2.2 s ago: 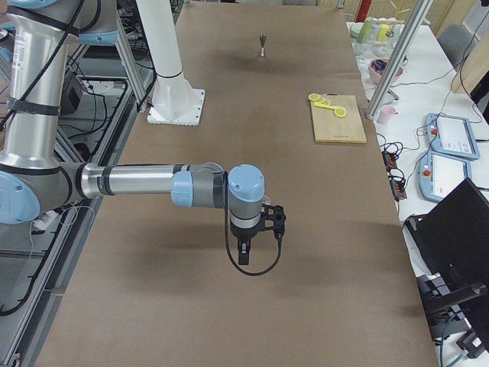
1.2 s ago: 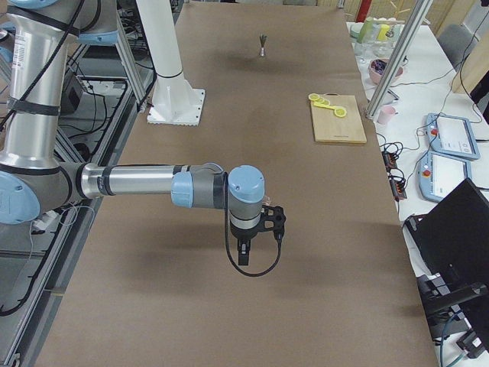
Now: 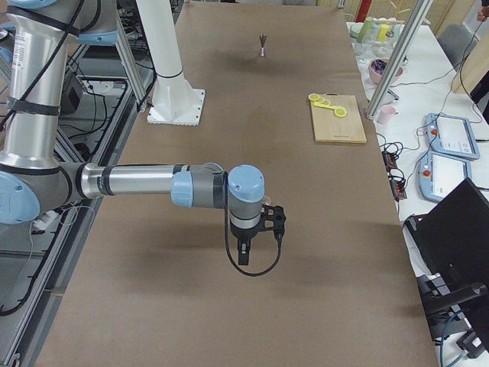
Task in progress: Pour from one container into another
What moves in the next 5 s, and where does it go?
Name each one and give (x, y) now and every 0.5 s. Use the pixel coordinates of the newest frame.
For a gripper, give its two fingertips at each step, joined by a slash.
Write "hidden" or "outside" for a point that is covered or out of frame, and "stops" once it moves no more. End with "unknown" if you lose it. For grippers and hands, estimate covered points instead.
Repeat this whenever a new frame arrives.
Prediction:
robot's left gripper: outside outside outside outside outside outside outside/(283, 1) outside/(281, 4) outside/(280, 6) (282, 1)/(280, 9) (280, 8)/(278, 16)
robot's right gripper: (245, 234)/(244, 261) (245, 234)/(244, 261) (244, 234)/(244, 261) (244, 234)/(244, 261) (244, 234)/(244, 261) (244, 234)/(244, 261) (245, 234)/(244, 261) (245, 234)/(244, 261) (245, 234)/(244, 261) (244, 233)/(246, 260) (253, 222)/(259, 248)

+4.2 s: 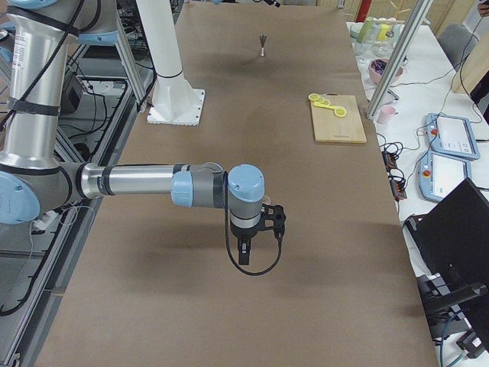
robot's left gripper: outside/(281, 7) (281, 4)/(279, 12) (279, 12)/(277, 20) (276, 21)/(275, 28) (273, 26)/(271, 34) (269, 29)/(267, 37) (268, 33)/(267, 41) (268, 37)/(267, 44) (268, 38)/(266, 46) stops
robot's right gripper: (245, 234)/(244, 261) (248, 229)/(252, 255) (257, 215)/(264, 240) (263, 212)/(270, 238) (264, 211)/(269, 235) (262, 222)/(273, 244) (261, 221)/(277, 240) (258, 220)/(277, 233) (262, 214)/(283, 223) (258, 212)/(279, 220) (257, 208)/(278, 214)

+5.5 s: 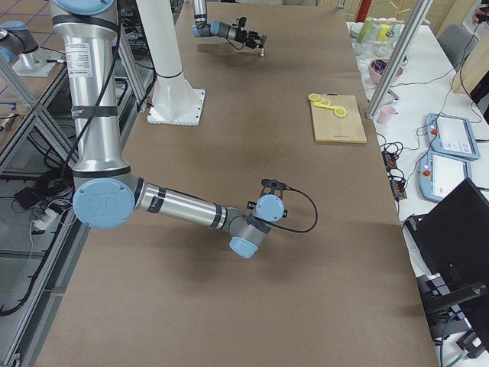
robot's right gripper: (256, 207)/(278, 213) (257, 204)/(278, 210) (255, 201)/(276, 207) (253, 203)/(275, 208) (253, 208)/(275, 214) (257, 205)/(278, 210) (257, 204)/(277, 209) (259, 202)/(276, 206) (261, 201)/(275, 205) (263, 199)/(275, 202) (265, 190)/(277, 194)

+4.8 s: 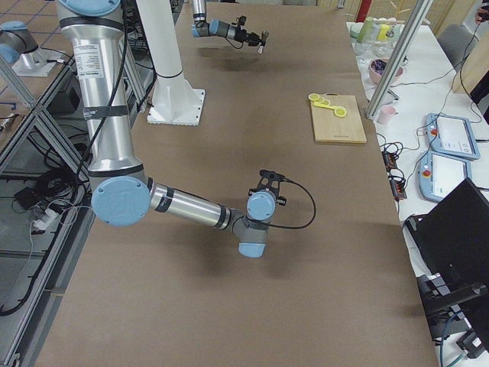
small clear glass cup: hidden hidden hidden hidden (282, 142) (282, 139) (281, 137) (276, 136) (276, 131) (276, 126) (277, 121)
metal jigger: (262, 42) (262, 41) (261, 41) (260, 42) (260, 44) (263, 48) (265, 52) (277, 61) hidden hidden hidden
robot's left gripper: (267, 45)/(266, 46) (266, 43)/(266, 44) (265, 43)/(265, 44) (264, 44)/(264, 45) (263, 47)/(262, 48) (264, 53)/(262, 54) (268, 57)/(265, 58) (279, 66)/(276, 67) (290, 77)/(286, 79) (294, 89)/(291, 90) (289, 100)/(285, 101)
robot's right gripper: (264, 193)/(276, 196) (271, 187)/(282, 192) (280, 170)/(291, 176) (283, 155)/(295, 160) (277, 137)/(289, 141) (276, 130)/(287, 134) (278, 134)/(290, 138) (272, 133)/(283, 137) (274, 132)/(285, 135) (272, 128)/(283, 131) (273, 119)/(284, 123)

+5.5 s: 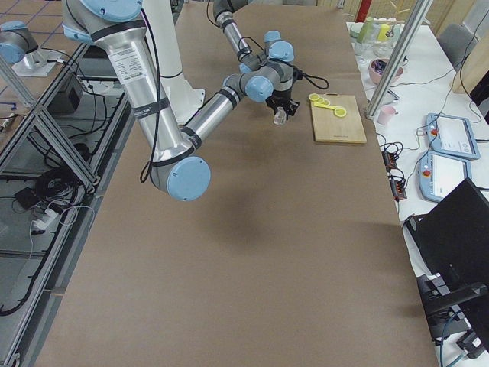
small clear glass cup: (280, 116) (279, 111) (278, 108) (277, 105) (276, 103) stops
robot's right gripper: (277, 115)/(287, 119) (276, 109)/(286, 113) (274, 106)/(285, 110) (272, 104)/(283, 107) stops

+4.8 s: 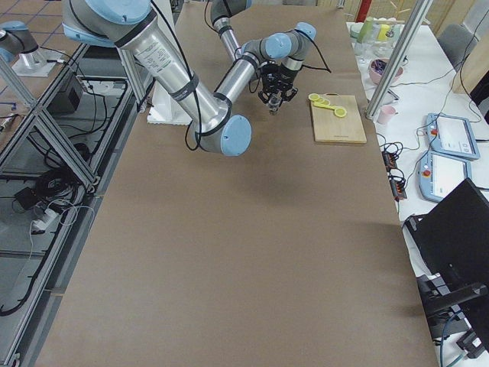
small clear glass cup: (274, 102) (274, 102) (273, 102) (273, 101) (272, 101) (272, 101) (271, 101) (272, 102) (272, 104) (275, 116) (280, 139)
metal jigger: (273, 106) (272, 106) (272, 106) (272, 106) (271, 106) (270, 107) (270, 108) (269, 108) (269, 107) (268, 101) (266, 90)
robot's left gripper: (276, 112)/(272, 112) (275, 112)/(271, 113) (275, 112)/(271, 113) (274, 112)/(270, 113) (274, 113)/(269, 113) (273, 114)/(268, 114) (272, 114)/(268, 115) (272, 114)/(267, 115) (271, 113)/(267, 114) (273, 107)/(269, 108) (272, 96)/(268, 97)
robot's right gripper: (269, 102)/(279, 107) (269, 101)/(279, 106) (268, 101)/(278, 106) (267, 101)/(277, 106) (267, 100)/(277, 106) (267, 100)/(276, 105) (266, 100)/(276, 105) (264, 101)/(274, 106) (267, 104)/(277, 109) (272, 116)/(284, 119) (276, 139)/(288, 142)

